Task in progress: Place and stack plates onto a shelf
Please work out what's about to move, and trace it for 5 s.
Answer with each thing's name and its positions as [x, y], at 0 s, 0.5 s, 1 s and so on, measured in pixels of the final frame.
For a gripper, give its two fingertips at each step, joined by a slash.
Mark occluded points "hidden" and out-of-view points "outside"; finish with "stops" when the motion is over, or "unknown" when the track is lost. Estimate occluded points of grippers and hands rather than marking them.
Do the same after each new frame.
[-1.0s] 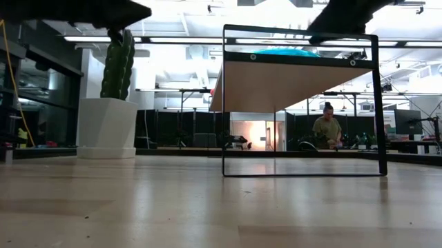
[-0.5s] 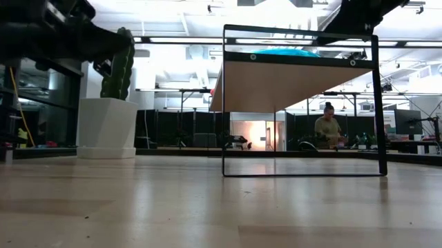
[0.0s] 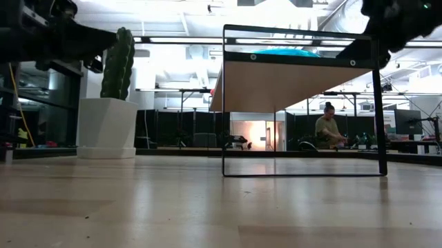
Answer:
robot's left gripper: [119, 39]/[119, 39] [122, 53]/[122, 53] [122, 57]/[122, 57] [122, 58]/[122, 58] [118, 43]/[118, 43] [108, 19]/[108, 19] [109, 27]/[109, 27] [111, 57]/[111, 57] stops
robot's right gripper: [334, 73]/[333, 73] [343, 65]/[343, 65] [350, 76]/[350, 76] [347, 74]/[347, 74] [347, 76]/[347, 76] [347, 76]/[347, 76] [348, 71]/[348, 71] [353, 70]/[353, 70] stops

